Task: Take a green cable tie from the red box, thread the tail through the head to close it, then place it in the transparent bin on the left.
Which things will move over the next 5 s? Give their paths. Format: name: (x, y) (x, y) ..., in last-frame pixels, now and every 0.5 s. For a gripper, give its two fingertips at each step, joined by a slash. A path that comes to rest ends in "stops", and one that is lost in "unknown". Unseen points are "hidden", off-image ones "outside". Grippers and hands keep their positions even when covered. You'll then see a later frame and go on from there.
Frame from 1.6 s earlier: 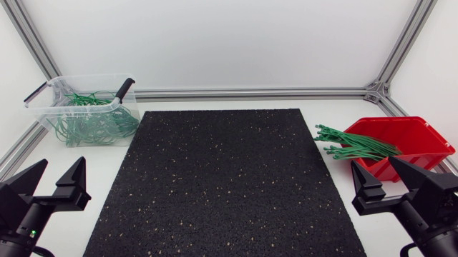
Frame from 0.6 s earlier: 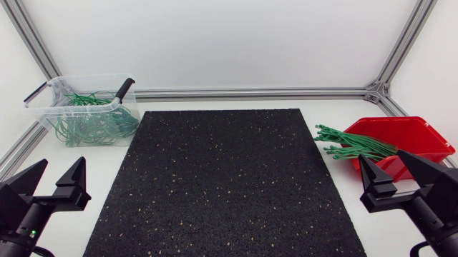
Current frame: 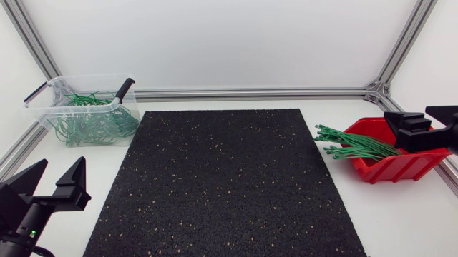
robot's right gripper: (379, 115)/(426, 109) (360, 142)/(381, 122) (356, 173)/(359, 146) (351, 181)/(349, 152) (350, 188)/(348, 161) (355, 189)/(352, 161) (351, 180)/(350, 163) (350, 170)/(350, 166) (353, 165)/(353, 165) (364, 134)/(364, 134) (353, 149)/(353, 149)

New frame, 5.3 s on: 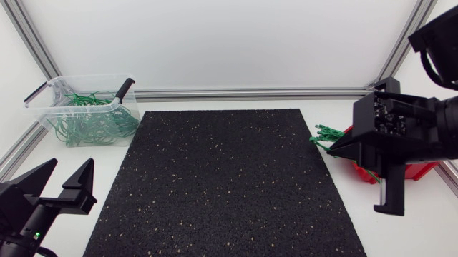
green cable tie: (353, 164) (305, 187) (268, 201) (254, 198) (249, 192) (244, 186) (242, 183) stops
robot's left gripper: (58, 160)/(97, 160) (73, 164)/(108, 165) (101, 139)/(126, 140) (157, 140)/(169, 151) (196, 133)/(204, 151) (225, 123)/(236, 130) (229, 120)/(239, 122) (234, 122)/(239, 123) (236, 119)/(238, 119) stops
robot's right gripper: (325, 156)/(325, 156) (266, 177)/(266, 177) (240, 155)/(240, 155) (230, 165)/(230, 165) (228, 157)/(228, 157) (228, 138)/(228, 138) (228, 133)/(228, 133) (226, 135)/(226, 135) stops

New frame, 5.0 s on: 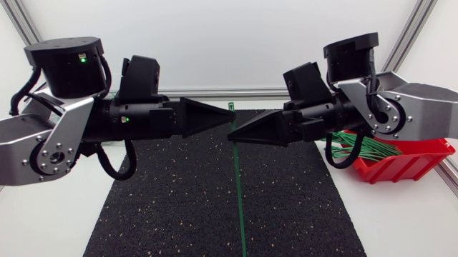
green cable tie: (239, 186) (236, 183) (218, 172) (202, 164) (191, 161) (192, 164) (193, 165) (195, 170) (196, 175) stops
robot's left gripper: (236, 118)/(237, 118) (236, 117)/(236, 117) (216, 102)/(216, 102) (191, 92)/(191, 92) (186, 91)/(186, 91) (193, 95)/(193, 95) (195, 99)/(195, 99) (198, 102)/(198, 101) (200, 105)/(200, 105) stops
robot's right gripper: (225, 138)/(225, 138) (222, 138)/(222, 138) (232, 130)/(232, 126) (239, 144)/(246, 123) (247, 148)/(260, 119) (245, 147)/(248, 111) (232, 159)/(223, 127) (211, 201)/(191, 186) (200, 221)/(176, 211) (195, 223)/(182, 218) (193, 223)/(189, 222)

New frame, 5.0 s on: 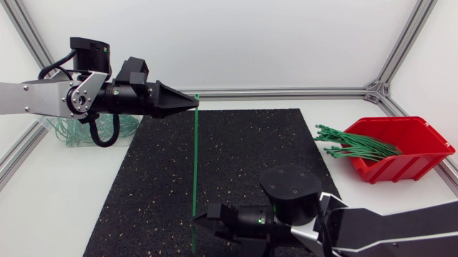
green cable tie: (195, 176) (198, 178) (200, 181) (200, 199) (204, 211) (209, 210) (217, 189) (224, 168) (237, 176) (242, 178) (241, 176)
robot's left gripper: (200, 105)/(200, 105) (200, 108)/(200, 108) (202, 111)/(202, 111) (205, 123)/(205, 123) (209, 136)/(209, 136) (216, 143)/(216, 143) (215, 139)/(215, 139) (223, 134)/(223, 134) (232, 137)/(232, 137) (228, 131)/(228, 131) (227, 126)/(228, 126)
robot's right gripper: (193, 223)/(189, 222) (192, 226)/(192, 226) (189, 227)/(188, 227) (188, 254)/(188, 254) outside outside (171, 210)/(171, 210) (203, 124)/(203, 124) (221, 122)/(221, 122) (226, 137)/(226, 137) (223, 151)/(223, 151)

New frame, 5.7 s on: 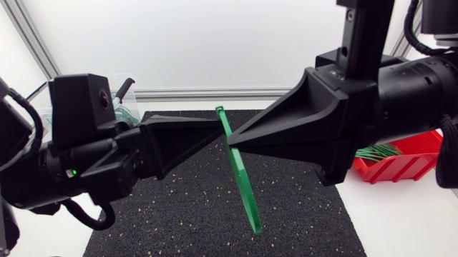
green cable tie: (240, 173) (239, 175) (239, 182) (234, 181) (230, 174) (226, 190) (227, 196) (228, 201) (229, 197) (230, 176) (153, 99)
robot's left gripper: (229, 126)/(229, 126) (233, 135)/(233, 136) (235, 145)/(235, 146) (231, 151)/(231, 152) (220, 143)/(221, 143) (221, 164)/(221, 164) (228, 183)/(228, 184) (228, 178)/(228, 179) (229, 184)/(229, 185) (223, 157)/(223, 158) (149, 90)/(149, 90)
robot's right gripper: (223, 143)/(223, 143) (218, 138)/(218, 138) (217, 138)/(217, 138) (211, 144)/(211, 144) (212, 126)/(220, 148) (223, 110)/(230, 132) (207, 149)/(217, 164) (211, 161)/(213, 164) (211, 154)/(211, 154) (211, 139)/(217, 145) (229, 136)/(255, 144)

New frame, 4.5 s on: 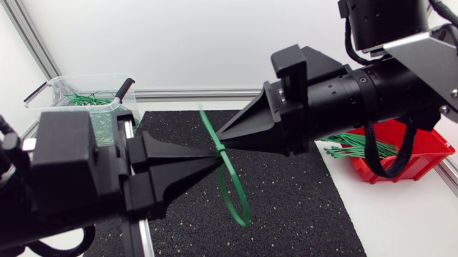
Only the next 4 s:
green cable tie: (230, 176) (153, 99) (99, 88) (82, 96) (84, 105) stops
robot's left gripper: (223, 157)/(223, 158) (149, 90)/(149, 90) (59, 45)/(60, 45) (48, 76)/(78, 75) (28, 90)/(70, 88) (25, 125)/(70, 122) (29, 148)/(75, 144) (35, 159)/(80, 155) (51, 164)/(92, 163)
robot's right gripper: (211, 139)/(217, 145) (229, 136)/(255, 144) (237, 132)/(265, 138) (253, 132)/(280, 137) (304, 130)/(335, 129) (343, 141)/(382, 136) (351, 150)/(392, 146) (355, 156)/(396, 155) (357, 156)/(398, 154)

